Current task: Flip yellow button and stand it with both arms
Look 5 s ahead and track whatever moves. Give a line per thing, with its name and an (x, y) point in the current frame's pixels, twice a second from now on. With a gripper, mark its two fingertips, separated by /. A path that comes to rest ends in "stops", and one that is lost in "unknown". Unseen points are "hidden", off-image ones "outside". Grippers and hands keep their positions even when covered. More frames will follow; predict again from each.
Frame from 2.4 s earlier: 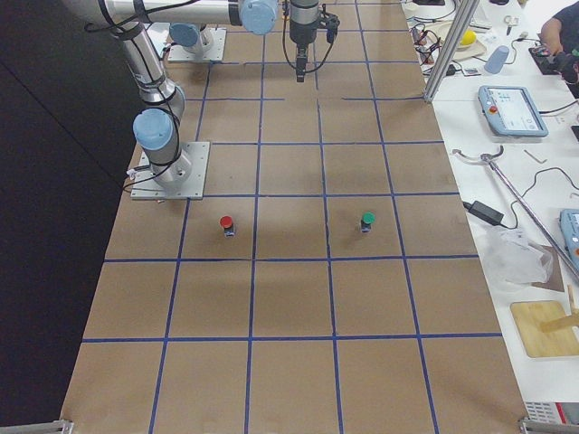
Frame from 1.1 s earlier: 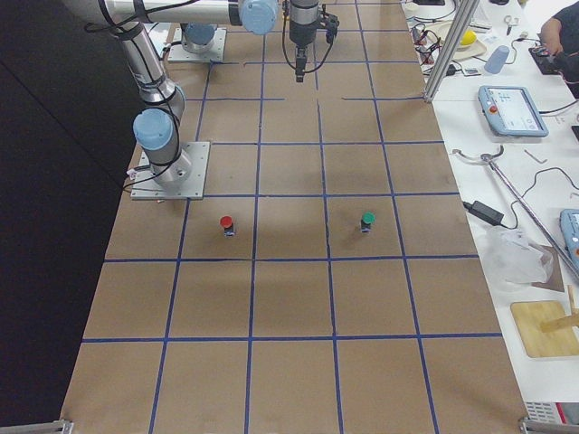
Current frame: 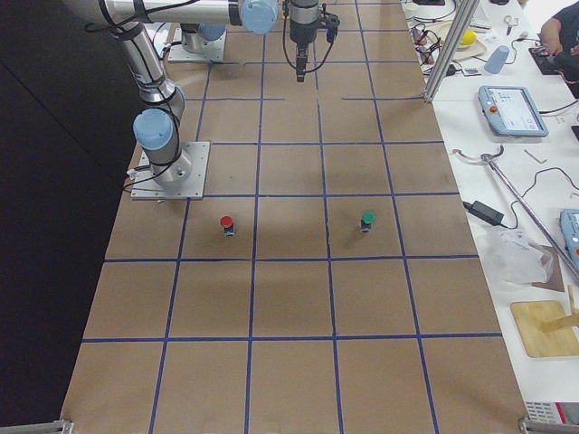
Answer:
robot's left gripper: (299, 1)/(288, 6) (295, 6)/(283, 10) (293, 8)/(282, 11) (292, 9)/(286, 10) (295, 5)/(290, 6) (296, 6)/(294, 3) (302, 3)/outside outside stops
robot's right gripper: (302, 63)/(301, 82) (302, 63)/(301, 81) (302, 62)/(301, 81) (303, 62)/(301, 81) (305, 59)/(304, 77) (305, 52)/(303, 71) (312, 38)/(302, 60) (326, 21)/(307, 42) outside/(307, 16) outside/(300, 3) outside/(294, 2)

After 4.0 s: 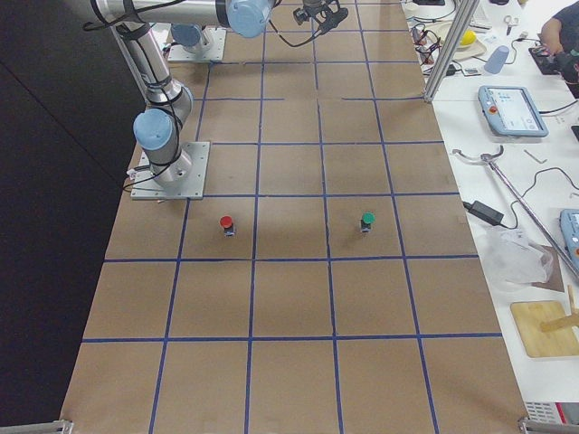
yellow button: hidden hidden hidden hidden hidden hidden hidden hidden hidden (331, 137) (325, 159)
robot's left gripper: outside outside outside outside outside outside outside outside (297, 14)/(303, 5) (292, 15)/(295, 16) (291, 8)/(291, 15)
robot's right gripper: outside/(308, 17) outside/(300, 4) outside/(294, 2) outside outside outside outside (326, 18)/(317, 23) (331, 54)/(323, 62) (328, 103)/(325, 113) (330, 155)/(332, 165)

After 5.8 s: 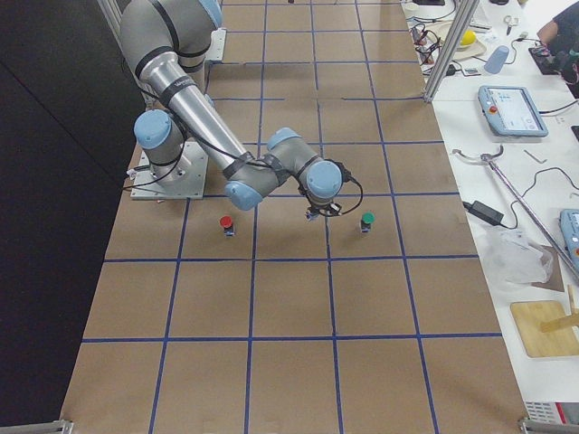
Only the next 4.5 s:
yellow button: (311, 213) hidden hidden hidden hidden (298, 222) stops
robot's left gripper: outside/(293, 7) outside outside stops
robot's right gripper: (313, 201)/(322, 207) (306, 205)/(316, 208) (299, 215)/(309, 217) (295, 213)/(303, 215) (291, 209)/(310, 215) (294, 197)/(318, 209) (308, 164)/(324, 185) (314, 124)/(317, 143) (309, 79)/(304, 97) (298, 63)/(293, 80)

